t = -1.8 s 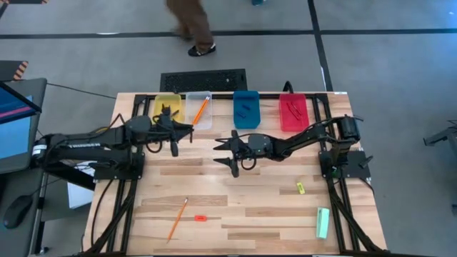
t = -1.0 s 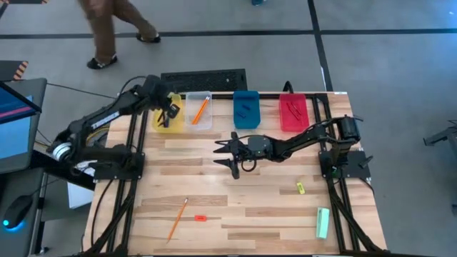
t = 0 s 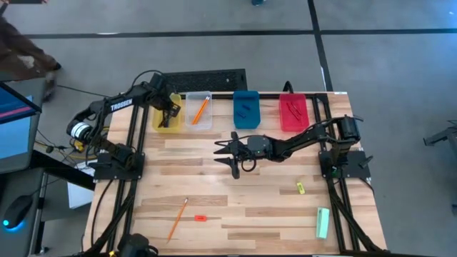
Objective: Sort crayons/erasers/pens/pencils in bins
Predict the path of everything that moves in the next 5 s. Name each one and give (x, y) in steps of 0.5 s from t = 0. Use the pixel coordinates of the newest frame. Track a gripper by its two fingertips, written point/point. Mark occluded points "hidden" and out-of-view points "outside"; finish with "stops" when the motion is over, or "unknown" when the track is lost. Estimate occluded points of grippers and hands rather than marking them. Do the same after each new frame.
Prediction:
robot's left gripper: (168, 106)/(171, 107) (164, 93)/(167, 95) (182, 116)/(182, 116) (188, 139)/(188, 140) (188, 141)/(188, 141) (188, 143)/(188, 143) (188, 144)/(188, 144) (189, 145)/(189, 145) stops
robot's right gripper: (214, 160)/(214, 154) (214, 159)/(214, 155) (215, 158)/(215, 157) (216, 160)/(216, 159) (223, 178)/(223, 178) (226, 187)/(227, 187) (268, 199)/(269, 199) (299, 197)/(299, 196) (298, 190)/(307, 186) (294, 189)/(298, 187) (290, 191)/(292, 189)

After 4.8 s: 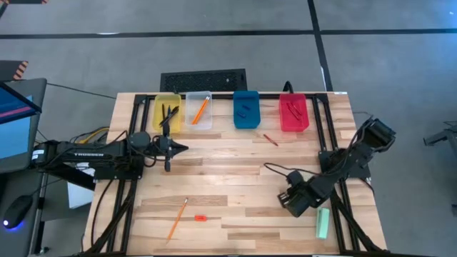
robot's left gripper: (188, 148)/(188, 148) (188, 148)/(188, 148) (189, 146)/(189, 146) (188, 144)/(188, 144) (188, 144)/(188, 145) (188, 145)/(188, 145) (188, 145)/(188, 146) (187, 145)/(187, 146) (184, 152)/(184, 152) (183, 165)/(183, 166) (179, 191)/(179, 192)
robot's right gripper: (292, 191)/(295, 189) (278, 183)/(280, 182) (242, 148)/(243, 146) (242, 111)/(244, 109) (241, 112)/(242, 110) (240, 114)/(243, 111) (242, 118)/(245, 113) (242, 131)/(243, 130) (240, 151)/(241, 151) (234, 162)/(234, 162) (233, 166)/(233, 166)

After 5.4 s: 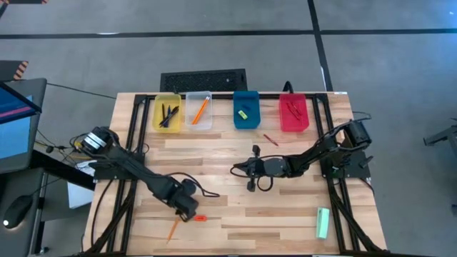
orange pencil: (177, 221) (177, 221) (171, 214) (172, 203) (182, 177) (194, 132) (197, 109) stops
robot's left gripper: (180, 200)/(184, 206) (182, 200)/(186, 205) (181, 202)/(182, 203) (182, 191)/(183, 192) (193, 170)/(194, 171) (201, 124)/(202, 125) (205, 88)/(205, 89) (206, 94)/(207, 94) (204, 95)/(205, 95) (203, 94)/(206, 96) (214, 108)/(214, 108)

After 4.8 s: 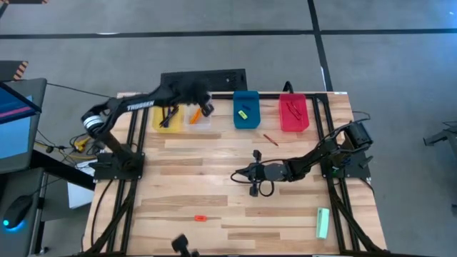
robot's left gripper: (208, 95)/(208, 96) (216, 130)/(216, 130) (210, 145)/(210, 145) (210, 149)/(210, 149) stops
robot's right gripper: (236, 173)/(236, 173) (235, 169)/(235, 169) (245, 165)/(245, 165) (275, 149)/(277, 147) (273, 144)/(278, 139) (271, 144)/(275, 140) (270, 149)/(272, 147) (269, 149)/(270, 148) (270, 148)/(271, 148) (272, 144)/(273, 143) (294, 120)/(295, 120)

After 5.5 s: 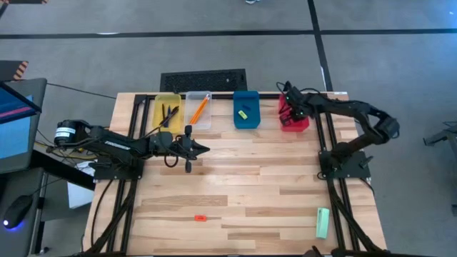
red-orange eraser: (200, 218) (200, 218) (200, 218) (200, 218) (200, 218) (200, 218) (200, 220) (201, 211) (203, 195) (206, 179) (206, 172)
robot's left gripper: (210, 150)/(210, 150) (209, 153)/(209, 153) (207, 172)/(207, 172) (199, 189)/(199, 189) (195, 208)/(194, 213) (199, 212)/(198, 223) (200, 218)/(199, 221) (197, 201)/(197, 202) (199, 173)/(200, 173) (198, 181)/(198, 181) (205, 172)/(209, 178)
robot's right gripper: (293, 117)/(294, 116) (290, 118)/(295, 116) (270, 120)/(270, 119) (245, 161)/(245, 161) (233, 180)/(233, 180) (234, 186)/(234, 186) (234, 187)/(234, 187) (234, 186)/(234, 186) (226, 173)/(227, 171) (225, 166)/(228, 159) (226, 164)/(229, 156)

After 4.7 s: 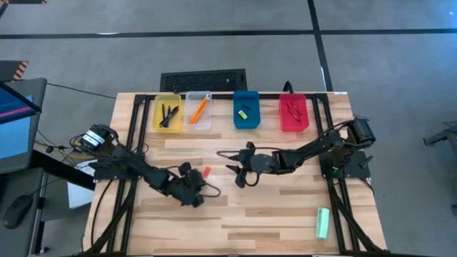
red-orange eraser: (206, 172) (206, 172) (206, 172) (206, 172) (207, 169) (209, 168) (210, 167) (210, 165) (210, 165) (213, 165) (216, 163)
robot's left gripper: (204, 183)/(205, 184) (202, 165)/(208, 172) (204, 168)/(208, 174) (206, 171)/(207, 173) (206, 167)/(206, 168) (211, 166)/(211, 167) (211, 166)/(211, 167) (204, 168)/(204, 168) (199, 168)/(199, 168) (210, 169)/(210, 169) (218, 163)/(218, 163)
robot's right gripper: (226, 166)/(228, 159) (226, 160)/(229, 153) (226, 157)/(229, 150) (227, 159)/(230, 153) (228, 160)/(230, 154) (217, 167)/(219, 164) (210, 170)/(211, 167) (214, 173)/(215, 168) (214, 171)/(214, 163) (220, 170)/(220, 166) (232, 173)/(232, 172)

